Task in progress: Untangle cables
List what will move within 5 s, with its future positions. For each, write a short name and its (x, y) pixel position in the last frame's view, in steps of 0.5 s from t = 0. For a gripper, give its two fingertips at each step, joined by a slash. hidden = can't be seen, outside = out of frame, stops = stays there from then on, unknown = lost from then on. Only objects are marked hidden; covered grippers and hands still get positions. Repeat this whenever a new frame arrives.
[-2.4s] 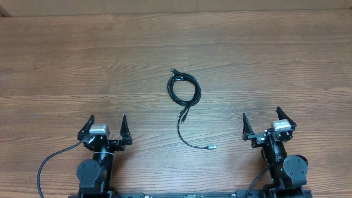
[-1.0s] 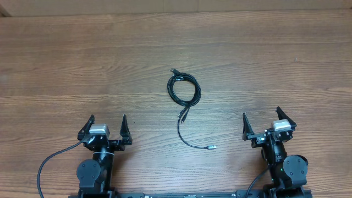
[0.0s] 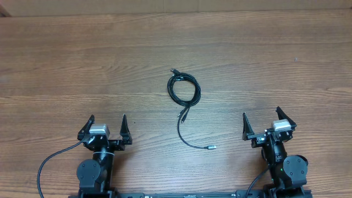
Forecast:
robot's left gripper: (95, 117)/(124, 116) (95, 117)/(124, 116) (95, 117)/(124, 116) (95, 117)/(124, 116) (95, 117)/(124, 116) (95, 117)/(124, 116) (95, 117)/(124, 116) (95, 117)/(124, 116) (95, 116)/(124, 116) (96, 114)/(129, 120) (103, 96)/(135, 106)
robot's right gripper: (245, 114)/(276, 108) (245, 114)/(276, 108) (245, 114)/(276, 108) (245, 114)/(276, 108) (245, 114)/(276, 108) (245, 114)/(276, 108) (245, 114)/(276, 108) (245, 114)/(276, 108) (245, 114)/(276, 108) (244, 113)/(275, 104) (266, 127)/(306, 110)

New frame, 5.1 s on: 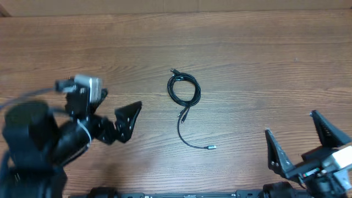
robot's left gripper: (108, 92)/(139, 101) (142, 100)/(165, 100) (154, 89)/(181, 97) (169, 88)/(170, 88) (162, 89)/(162, 89) (158, 85)/(158, 85) (165, 87)/(173, 87) (171, 87)/(178, 88) (171, 86)/(178, 87) (175, 88)/(175, 88) (174, 82)/(174, 82)
robot's right gripper: (270, 128)/(312, 110) (243, 79)/(276, 60) (229, 83)/(255, 71) (235, 84)/(242, 83) (239, 85)/(239, 85) (226, 98)/(227, 99) (217, 95)/(221, 97) (205, 95)/(212, 98) (206, 94)/(213, 96) (205, 94)/(212, 97) (202, 90)/(207, 94)

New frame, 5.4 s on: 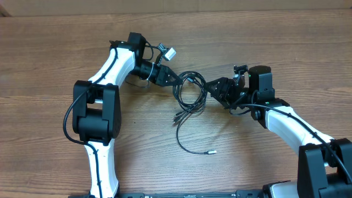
black cable bundle: (190, 100) (192, 98) (184, 97) (184, 99) (182, 101) (182, 102) (184, 103) (187, 106) (191, 108) stops
robot's left gripper: (182, 82)/(182, 82) (184, 80)/(184, 80) (184, 80)/(184, 80) (181, 80)/(181, 80) (172, 86)/(182, 88) (168, 86)/(179, 89) (174, 87)/(179, 89) (178, 90)/(178, 90) (187, 95)/(187, 95) stops
robot's right gripper: (205, 86)/(212, 92) (212, 92)/(221, 101) (195, 97)/(203, 101) (197, 96)/(206, 100) (197, 96)/(206, 100) (197, 97)/(207, 101) (196, 97)/(208, 102) (199, 100)/(210, 105) (203, 101)/(211, 105) (203, 104)/(209, 108) (198, 108)/(205, 111)

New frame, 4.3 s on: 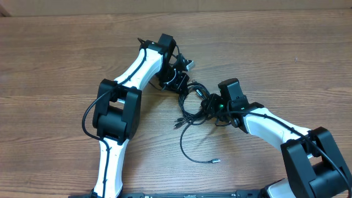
robot's right gripper: (203, 104)/(210, 108) (201, 106)/(207, 109) (194, 92)/(204, 94) (196, 102)/(206, 101) (197, 98)/(205, 97) (197, 101)/(205, 99) (201, 98)/(201, 98) (199, 99)/(203, 98) (201, 102)/(203, 101) (200, 103)/(200, 103) (194, 105)/(194, 105)

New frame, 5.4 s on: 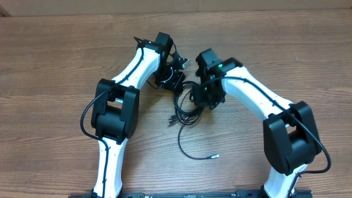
robot's left gripper: (182, 91)/(183, 91) (182, 91)/(183, 91) (182, 91)/(183, 91) (182, 91)/(183, 91) (182, 91)/(183, 91) (182, 91)/(183, 91) (182, 91)/(183, 91) (182, 91)/(183, 91) (179, 90)/(186, 92) (182, 90)/(191, 93) (184, 91)/(184, 91)
robot's right gripper: (199, 102)/(199, 102) (212, 102)/(212, 102) (221, 113)/(223, 113) (211, 108)/(218, 110) (205, 109)/(212, 111) (201, 108)/(208, 110) (204, 111)/(207, 111) (209, 117)/(213, 117) (210, 115)/(210, 115) stops

